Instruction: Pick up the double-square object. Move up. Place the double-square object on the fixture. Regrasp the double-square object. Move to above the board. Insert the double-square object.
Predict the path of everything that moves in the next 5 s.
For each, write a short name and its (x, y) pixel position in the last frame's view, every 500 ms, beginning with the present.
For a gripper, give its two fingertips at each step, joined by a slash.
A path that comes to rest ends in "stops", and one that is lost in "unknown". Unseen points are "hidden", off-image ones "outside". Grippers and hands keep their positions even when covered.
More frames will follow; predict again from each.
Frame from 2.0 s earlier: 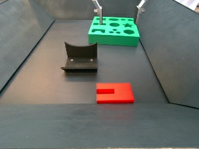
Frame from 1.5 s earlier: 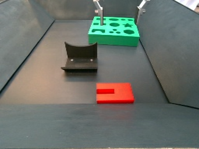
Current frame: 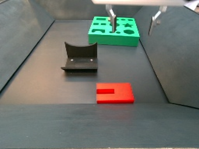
red double-square block: (115, 93) (115, 93) (115, 93) (115, 93) (115, 93) (115, 93) (115, 93) (113, 91) (109, 88) (109, 89) (111, 89)
gripper: (116, 31)/(146, 34) (113, 39)/(143, 46) (111, 43)/(136, 54) (115, 49)/(139, 62) (111, 63)/(128, 81) (110, 72)/(123, 91) (116, 82)/(130, 100) (114, 80)/(126, 97) (111, 76)/(123, 92) (107, 81)/(122, 98) (111, 84)/(118, 92)

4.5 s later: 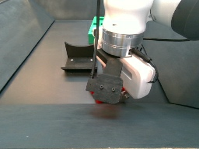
red double-square block: (109, 89) (111, 89) (111, 90) (111, 84) (112, 75) (113, 62) (113, 43) (104, 38) (95, 33) (86, 28) (83, 22)
gripper: (107, 81)/(122, 98) (111, 84)/(118, 92) (112, 84)/(119, 92) (111, 80)/(118, 88) (112, 71)/(120, 79) (113, 57)/(122, 65) (116, 38)/(126, 45) (102, 33)/(112, 37) (90, 29)/(100, 31) (83, 29)/(94, 29) (73, 17)/(85, 18)

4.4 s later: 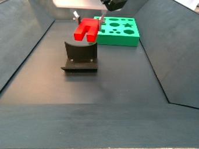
red double-square block: (87, 29) (84, 23) (81, 17) (80, 24) (80, 38) (81, 53) stops
gripper: (84, 28)/(95, 29) (73, 20)/(85, 20) (73, 14)/(85, 15) (74, 16)/(86, 16) (75, 37)/(86, 37) (75, 50)/(85, 50) (71, 50)/(89, 50) (66, 39)/(89, 39) (63, 22)/(89, 22) (65, 4)/(91, 2) (65, 5)/(91, 3)

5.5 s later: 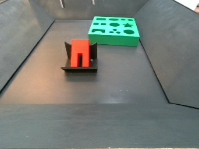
red double-square block: (81, 53) (81, 53) (81, 53) (81, 53) (81, 53) (80, 53) (80, 52) (80, 51) (75, 37) (69, 20) (62, 3)
gripper: (65, 7)/(91, 4) (65, 6)/(92, 4) (65, 5)/(93, 3) (65, 4)/(93, 2) (67, 16)/(94, 13) (70, 34)/(94, 32) (71, 48)/(94, 46) (77, 51)/(87, 50) (70, 38)/(82, 37) (63, 20)/(76, 20) outside

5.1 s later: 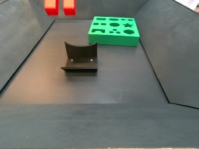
red double-square block: (61, 0) hidden hidden hidden hidden hidden (105, 0) (103, 1) (100, 8) (101, 13) (100, 13)
gripper: outside outside outside outside outside outside outside outside (96, 7)/(104, 7) (97, 10)/(104, 11) (96, 11)/(103, 11)

